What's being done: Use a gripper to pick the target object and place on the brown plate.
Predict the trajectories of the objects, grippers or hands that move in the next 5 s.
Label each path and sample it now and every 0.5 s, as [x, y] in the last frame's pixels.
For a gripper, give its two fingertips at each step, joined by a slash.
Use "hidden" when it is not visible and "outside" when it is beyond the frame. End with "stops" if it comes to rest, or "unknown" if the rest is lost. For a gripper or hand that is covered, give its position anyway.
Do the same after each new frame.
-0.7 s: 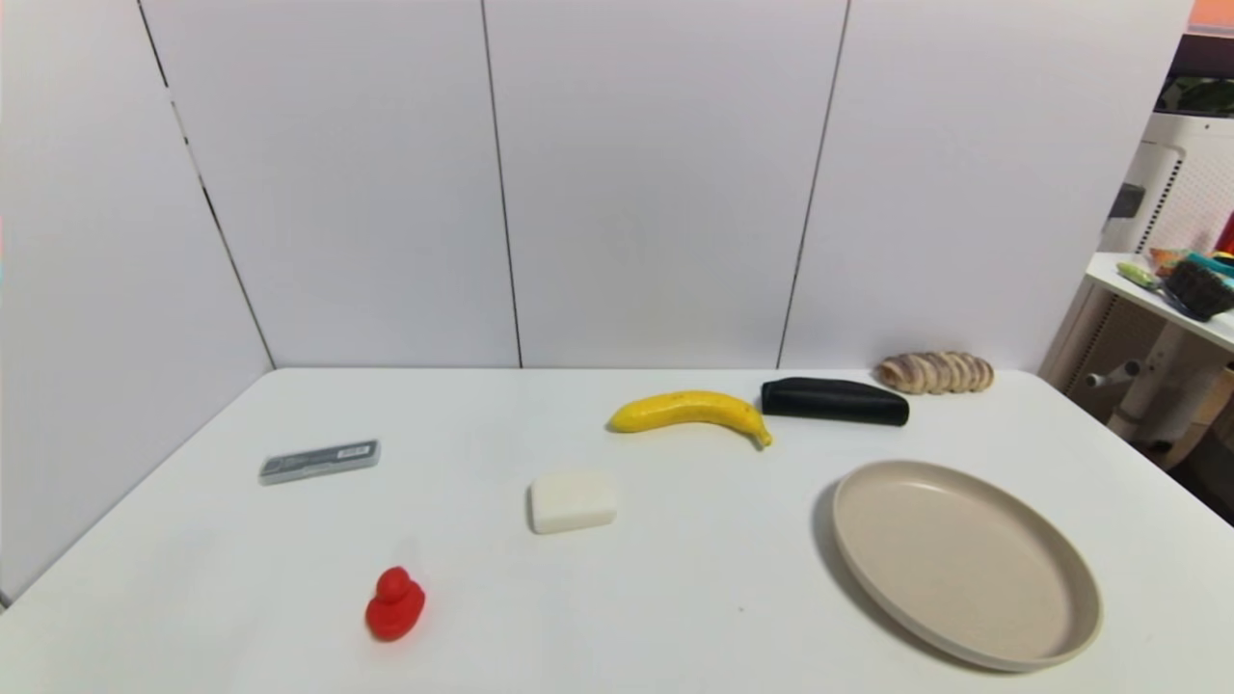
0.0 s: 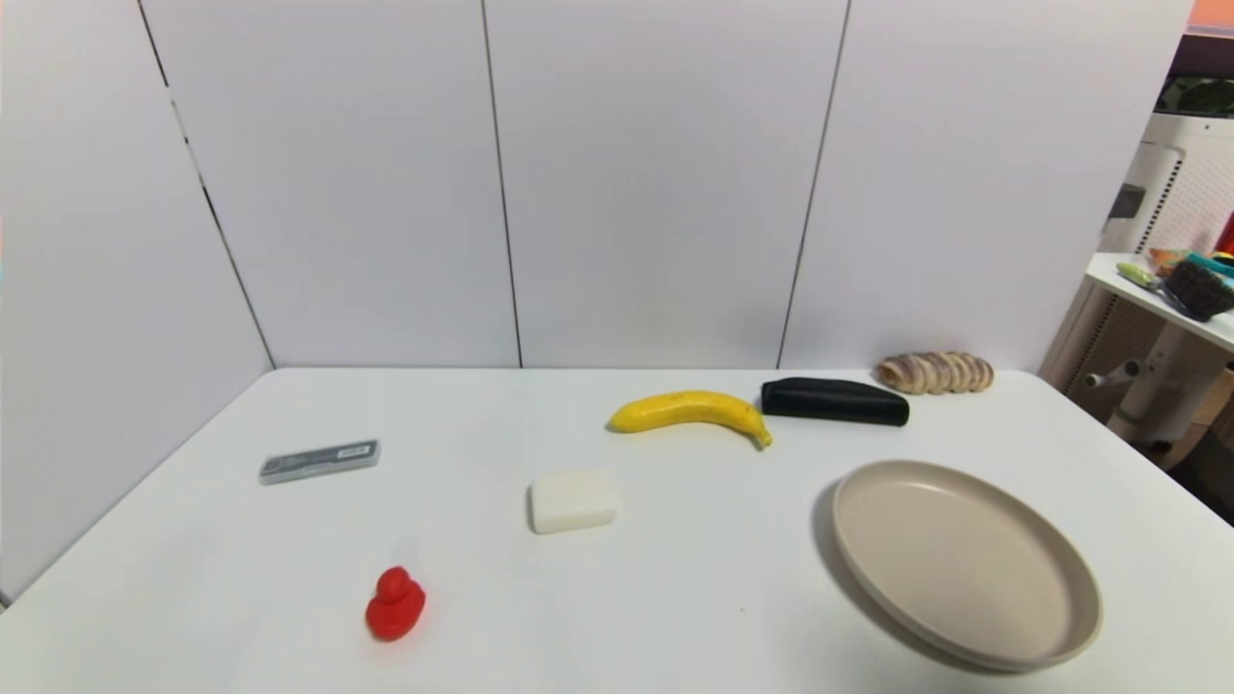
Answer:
yellow banana: [690, 407] [690, 407] [690, 407] [690, 407] [690, 407] [693, 396] [697, 378] [701, 360] [835, 418] [978, 481] [1010, 522]
black robot gripper: outside outside [741, 331]/[773, 274] [681, 403]/[709, 349] [681, 430]/[708, 376] [690, 424]/[715, 378] [703, 402]/[723, 367] [716, 379]/[732, 357] [849, 440]/[874, 418] [990, 507]/[1025, 484] [1025, 554]/[1064, 527]

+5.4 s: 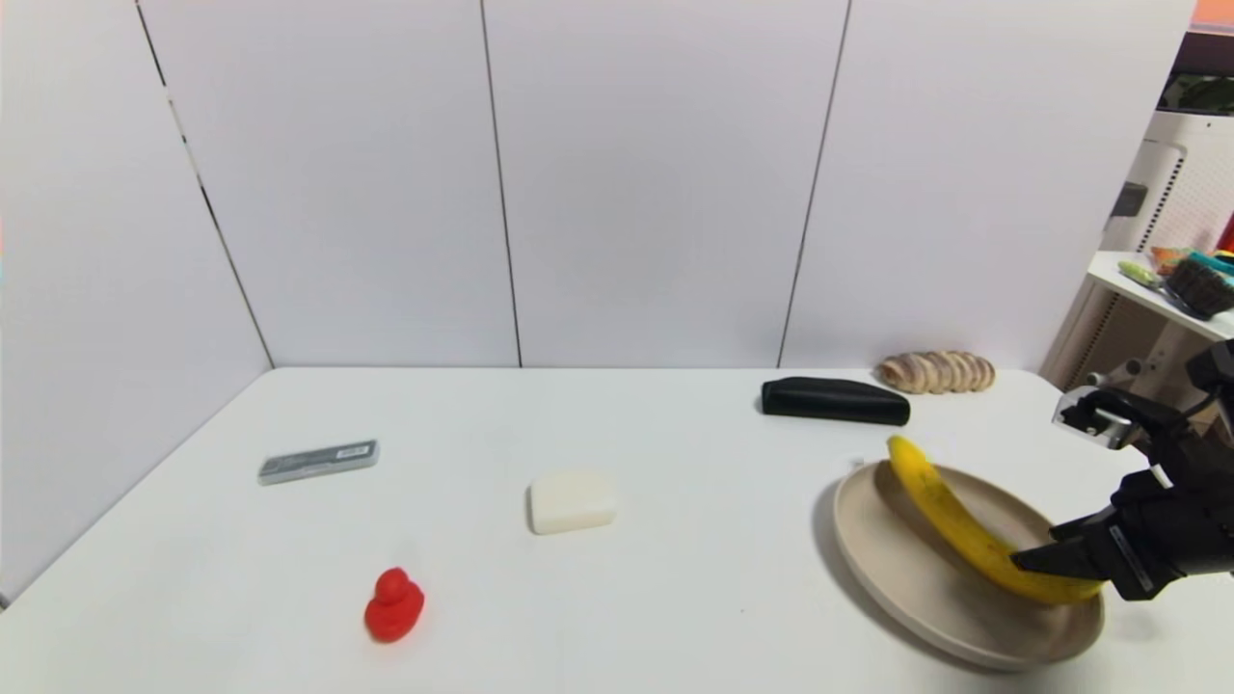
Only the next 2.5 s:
black robot gripper: [1010, 559]/[1051, 530] [1023, 539]/[1083, 501] [1125, 607]/[1200, 550] [1194, 673]/[1232, 607] outside outside

